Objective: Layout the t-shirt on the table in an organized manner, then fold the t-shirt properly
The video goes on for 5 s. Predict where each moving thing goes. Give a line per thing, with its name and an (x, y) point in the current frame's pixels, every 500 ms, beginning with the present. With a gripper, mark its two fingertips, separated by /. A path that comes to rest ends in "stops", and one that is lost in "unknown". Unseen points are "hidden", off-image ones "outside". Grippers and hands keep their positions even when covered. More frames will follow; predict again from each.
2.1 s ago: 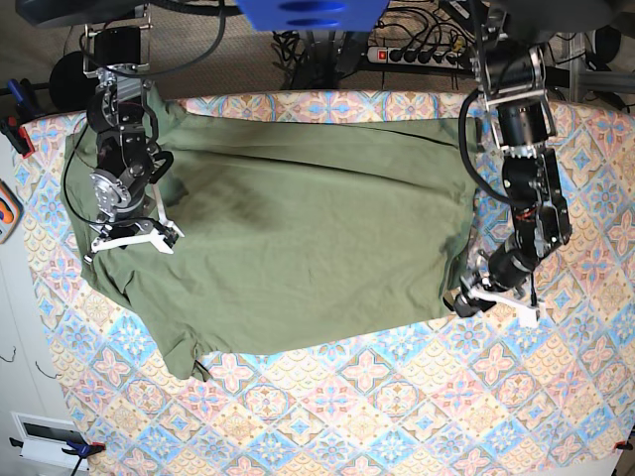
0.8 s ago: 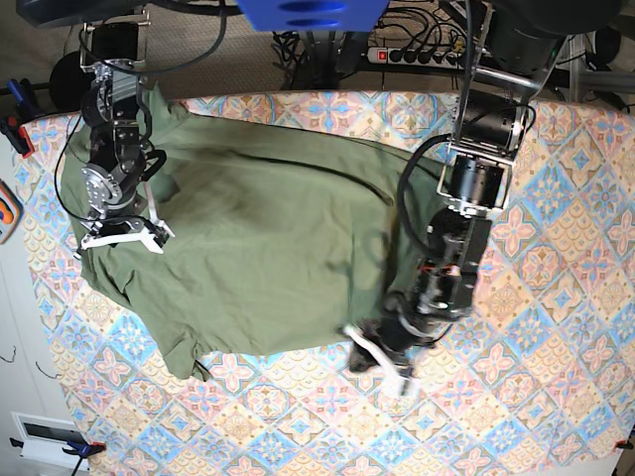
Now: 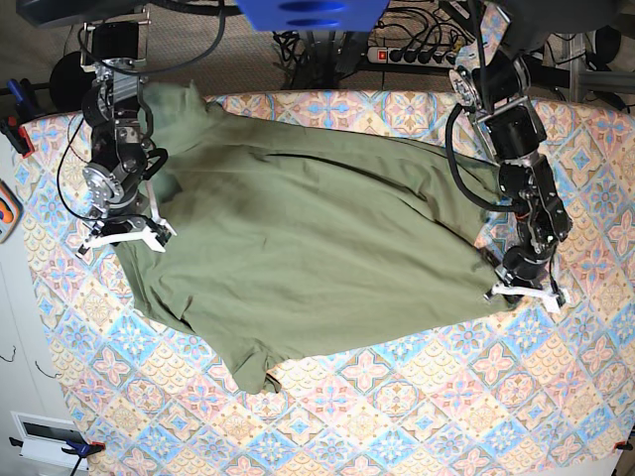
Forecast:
green t-shirt: (298, 238) (298, 238) (298, 238) (298, 238) (299, 235) (307, 224) stops
robot's left gripper: (502, 297)/(502, 297) (489, 296)/(456, 308) (472, 221)/(451, 220) (460, 175)/(445, 173) (458, 129)/(443, 127) (442, 87)/(427, 85) (440, 86)/(429, 91) (457, 100)/(449, 107) (477, 89)/(468, 96) (477, 86)/(470, 94) (474, 101)/(471, 106)
robot's right gripper: (110, 224)/(104, 231) (124, 223)/(118, 230) (128, 223)/(123, 230) (130, 223)/(124, 230) (132, 214)/(126, 222) (137, 213)/(132, 221) (139, 198)/(134, 206) stops

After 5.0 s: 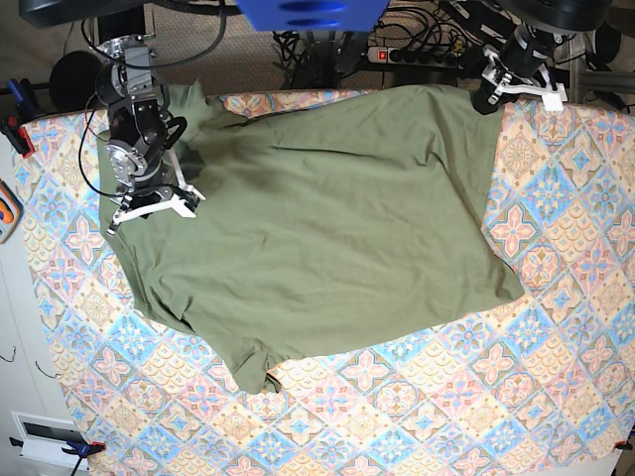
robot's left gripper: (474, 101)/(471, 106) (471, 105)/(471, 105) (474, 70)/(459, 83) (470, 87)/(457, 104) (458, 91)/(455, 94) (489, 117)/(489, 117) (498, 121)/(498, 121) (494, 126)/(494, 126) stops
robot's right gripper: (139, 199)/(133, 206) (110, 195)/(104, 202) (112, 188)/(107, 195) (113, 188)/(107, 195) (113, 188)/(107, 195) (110, 187)/(104, 194) (84, 166)/(62, 177) (112, 131)/(86, 142) (129, 110)/(103, 119) (142, 114)/(122, 118) (150, 107)/(137, 109)

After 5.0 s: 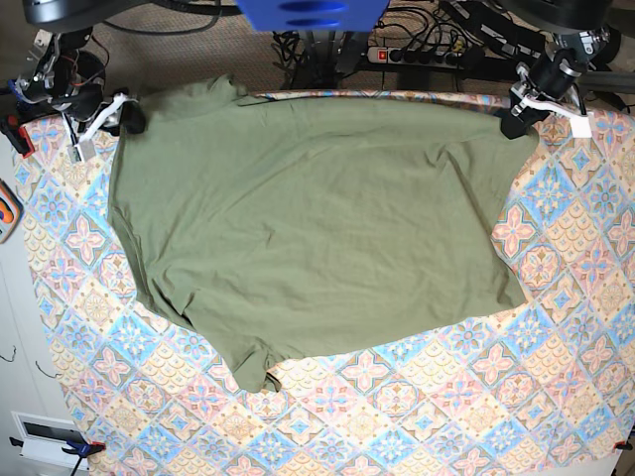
green t-shirt: (310, 217) (310, 217) (306, 207) (304, 209) (306, 209) (301, 206) (301, 206) (301, 206) (300, 206) (299, 208) (299, 215)
robot's left gripper: (498, 127)/(498, 128) (501, 127)/(500, 128) (504, 120)/(503, 120) (508, 117)/(507, 117) (545, 114)/(545, 115) (514, 113)/(513, 113) (498, 70)/(480, 77) (466, 79)/(445, 81) (449, 82)/(444, 82) (471, 106)/(469, 106) (485, 139)/(483, 139)
robot's right gripper: (150, 107)/(137, 109) (142, 100)/(140, 100) (120, 101)/(118, 102) (98, 118)/(97, 118) (98, 124)/(96, 125) (98, 124)/(96, 125) (98, 124)/(97, 125) (98, 124)/(97, 125) (98, 124)/(97, 124) (98, 124)/(97, 124) (97, 138)/(95, 138)

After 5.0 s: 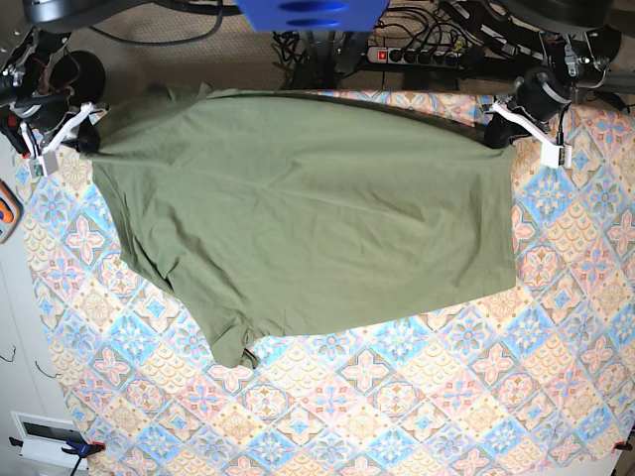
green t-shirt: (299, 214) (302, 229) (306, 242) (308, 242) stops
robot's left gripper: (485, 136)/(483, 136) (487, 171)/(485, 171) (489, 187)/(487, 188) (500, 198)/(498, 199) (499, 201)/(491, 208) (499, 172)/(484, 183) stops
robot's right gripper: (97, 136)/(96, 136) (93, 164)/(92, 164) (106, 195)/(104, 196) (130, 213)/(128, 213) (149, 205)/(140, 206) (124, 186)/(109, 189) (147, 151)/(132, 155) (157, 135)/(138, 139) (168, 133)/(162, 135) (156, 164)/(154, 164) (183, 249)/(181, 250)

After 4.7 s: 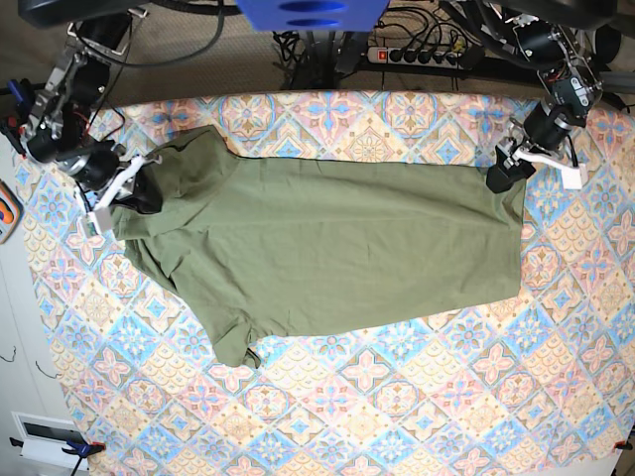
robot's right gripper: (163, 197)/(161, 197) (203, 258)/(201, 259) (141, 178)/(123, 182) (146, 133)/(123, 135) (189, 140)/(167, 145) (174, 138)/(173, 138) (171, 171)/(171, 171) (186, 238)/(185, 239) (197, 207)/(181, 214) (143, 200)/(121, 208) (168, 248)/(168, 248)

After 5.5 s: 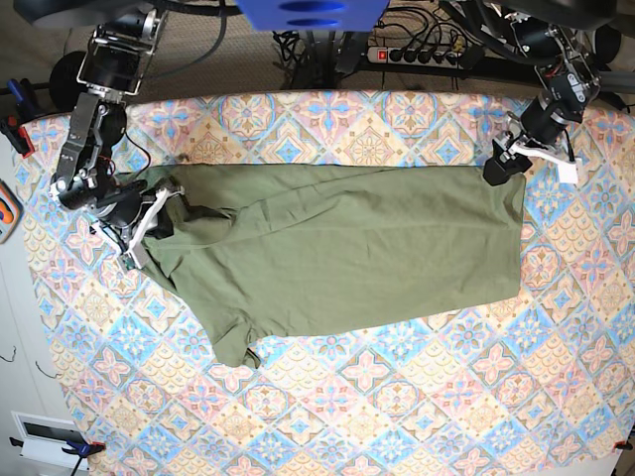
robot's left gripper: (498, 164)/(482, 175) (507, 187)/(491, 197) (521, 248)/(505, 258) (527, 264)/(514, 280) (491, 286)/(478, 303) (455, 295)/(454, 296) (471, 285)/(470, 285) (469, 281)/(468, 282) (468, 275)/(467, 275) stops
robot's right gripper: (171, 221)/(171, 221) (207, 178)/(207, 178) (190, 172)/(190, 172) (190, 172)/(190, 172) (191, 173)/(190, 173) (191, 173)/(191, 174) (170, 196)/(170, 197) (167, 272)/(153, 277) (183, 271)/(169, 277) (180, 275)/(166, 279) (157, 275)/(143, 279)

